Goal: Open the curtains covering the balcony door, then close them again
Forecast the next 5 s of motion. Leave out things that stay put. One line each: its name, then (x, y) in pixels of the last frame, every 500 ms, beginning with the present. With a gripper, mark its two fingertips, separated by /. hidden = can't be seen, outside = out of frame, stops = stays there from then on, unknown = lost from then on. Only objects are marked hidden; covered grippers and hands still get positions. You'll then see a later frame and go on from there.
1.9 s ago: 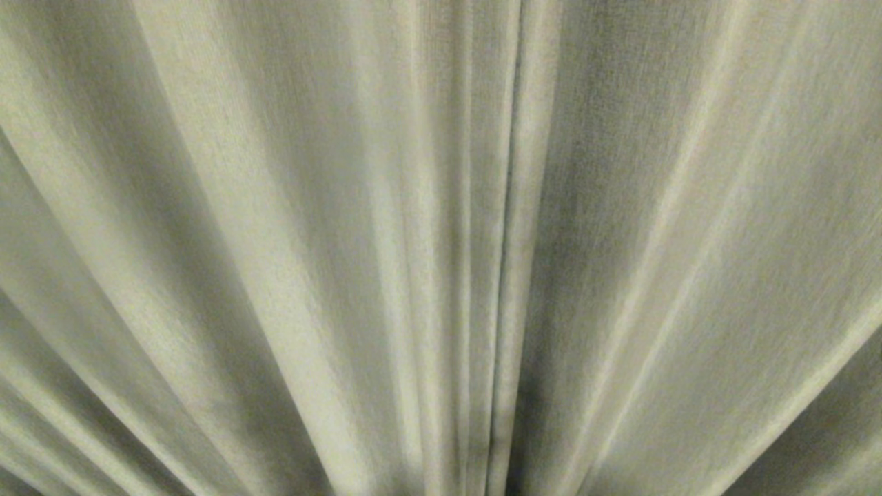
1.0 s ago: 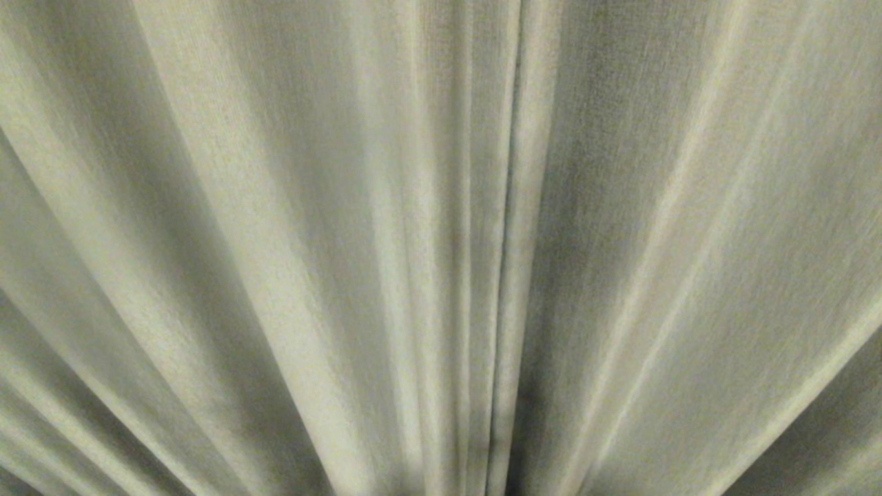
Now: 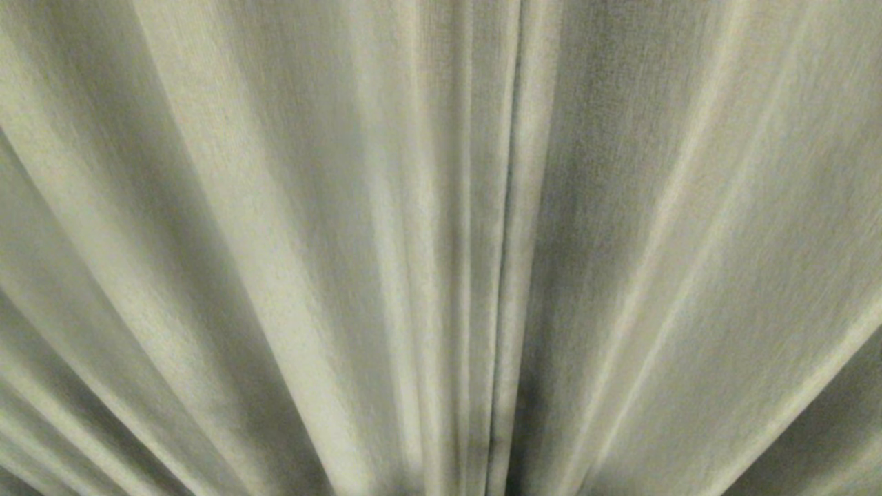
robot's right gripper: outside outside outside outside outside outside (848, 98)/outside (789, 84)/(877, 86) (805, 75)/(853, 76) (832, 70)/(835, 70) outside

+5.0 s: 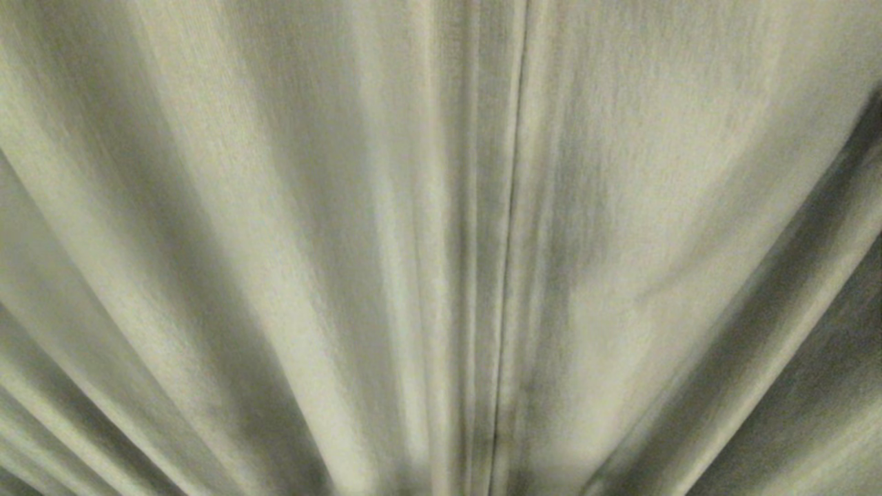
beige heavy curtain: (255, 245) (254, 245) (255, 245) (253, 245) (241, 248) (200, 257) (152, 272) (114, 295) (98, 331) (85, 354) (75, 372)
beige heavy curtain: (696, 251) (697, 251) (702, 251) (720, 253) (728, 256) (746, 267) (754, 275) (781, 304) (801, 360) (800, 372) (813, 408)

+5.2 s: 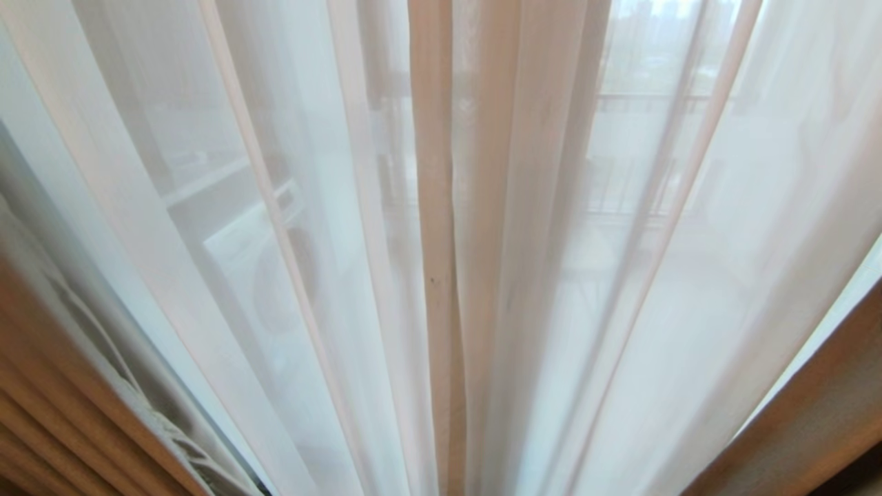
beige heavy curtain: (72, 379) (66, 396) (57, 412) (51, 426) (47, 433) (44, 438) (45, 437) (47, 435) (50, 434) stops
beige heavy curtain: (820, 426) (854, 473) hidden hidden hidden hidden hidden hidden hidden hidden hidden

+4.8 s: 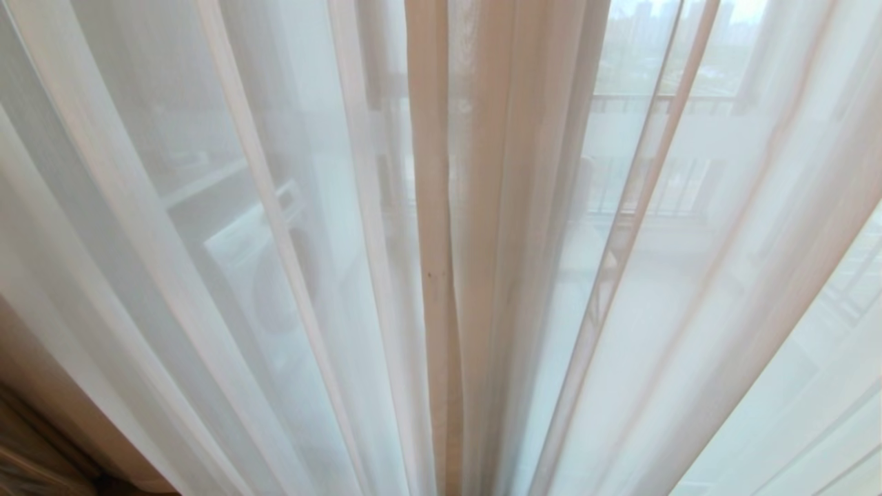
robot's left gripper: outside outside outside outside outside outside outside (124, 145)/(124, 146) (246, 86)/(254, 88) (262, 97)/(304, 110) (296, 79)/(356, 95)

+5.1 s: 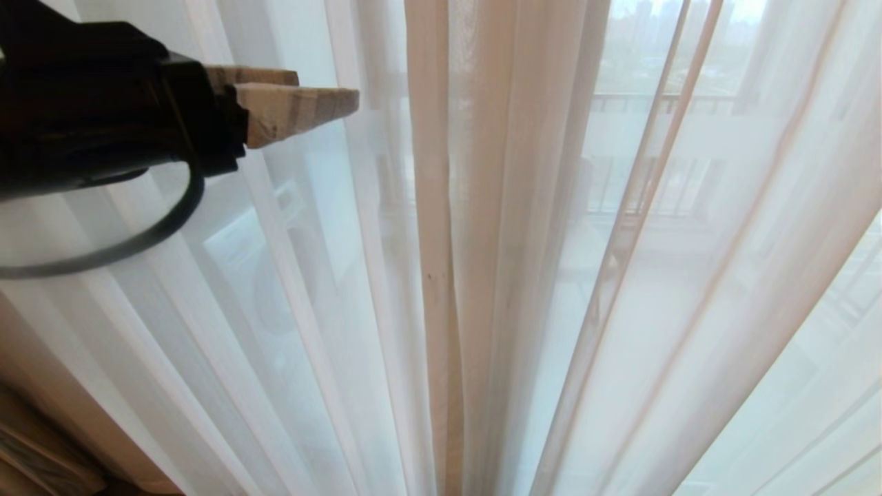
white sheer curtain: (243, 234) (243, 234) (243, 234) (247, 235) (252, 236) (255, 237) (253, 238) (249, 239) (238, 241) (214, 245) (184, 248)
white sheer curtain: (661, 245) (661, 245) (661, 245) (661, 245) (661, 245) (661, 245) (662, 245) (664, 245) (666, 246) (673, 248) (679, 249)
robot's left gripper: (301, 78)/(363, 94) (324, 60)/(396, 71) (341, 36)/(417, 43) (357, 12)/(435, 15) (387, 11)/(466, 15) (393, 7)/(472, 11) (406, 21)/(441, 23) (402, 22)/(404, 22) outside outside outside

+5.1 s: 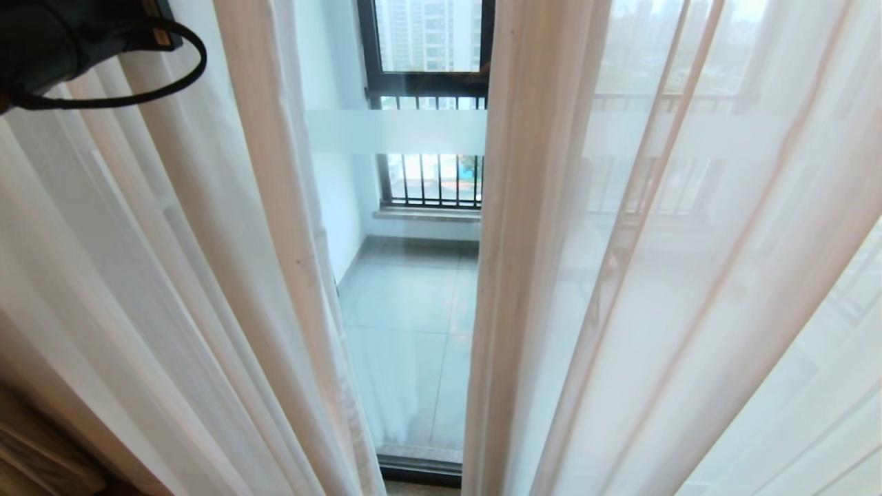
beige heavy curtain: (55, 433) (55, 433) (55, 433) (55, 433) (59, 425) (68, 409) (75, 393) (83, 377) (90, 364) (97, 352) (101, 344)
white sheer curtain: (179, 248) (216, 238) (244, 237) (243, 237) (254, 234) (268, 232) (273, 231) (274, 231) (279, 230) (283, 228) (285, 227)
white sheer curtain: (679, 249) (679, 249) (679, 249) (681, 249) (707, 258) (738, 272) (768, 302) (796, 340) (806, 372) (816, 404) (821, 423)
robot's left gripper: outside (178, 14)/(181, 14) (186, 20)/(189, 20) (187, 24)/(190, 24) (188, 25)/(191, 25) stops

